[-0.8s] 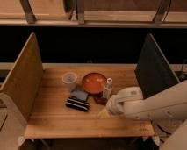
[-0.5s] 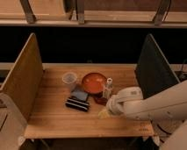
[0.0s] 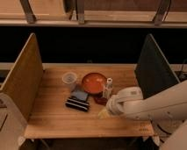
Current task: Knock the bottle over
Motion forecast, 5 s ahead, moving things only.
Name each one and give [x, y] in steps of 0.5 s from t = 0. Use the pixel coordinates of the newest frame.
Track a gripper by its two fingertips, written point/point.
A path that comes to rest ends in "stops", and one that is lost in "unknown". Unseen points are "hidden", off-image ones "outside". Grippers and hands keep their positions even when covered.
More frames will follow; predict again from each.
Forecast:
clear plastic bottle: [108, 89] [108, 89] [108, 89] [108, 89] [108, 89] [108, 89] [108, 89] hidden [112, 90] hidden hidden
robot's right gripper: [98, 115]/[110, 98] [98, 115]/[110, 98] [98, 115]/[110, 98] [101, 111]/[107, 102] [104, 103]/[105, 102] [105, 104]/[105, 102] [104, 101]/[105, 100] [104, 99]/[104, 98] [103, 94]/[103, 93] [102, 92]/[103, 91] [108, 88]/[108, 86]

